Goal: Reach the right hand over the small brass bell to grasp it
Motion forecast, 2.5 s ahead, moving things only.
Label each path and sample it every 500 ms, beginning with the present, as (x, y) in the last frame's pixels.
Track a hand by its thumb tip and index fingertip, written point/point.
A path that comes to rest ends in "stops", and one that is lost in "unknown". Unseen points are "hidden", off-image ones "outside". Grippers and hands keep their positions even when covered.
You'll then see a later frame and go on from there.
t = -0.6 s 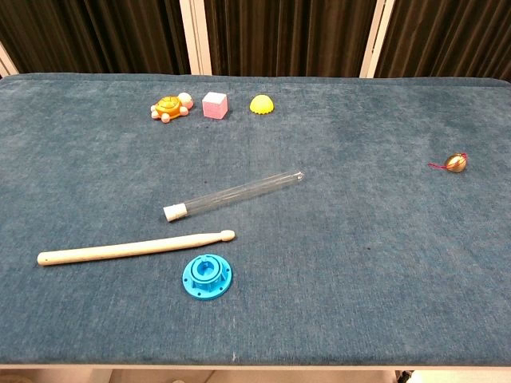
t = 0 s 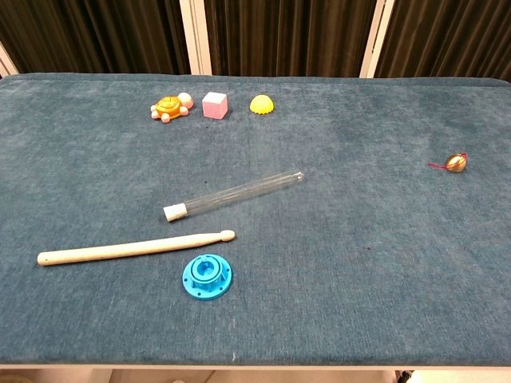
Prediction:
small brass bell with red string: (455, 163) (455, 163) (455, 163) (455, 163) (456, 157) (457, 141)
right robot hand: outside outside (498, 154)/(483, 124) (472, 168)/(462, 142) (458, 168)/(452, 147) (452, 151)/(451, 134)

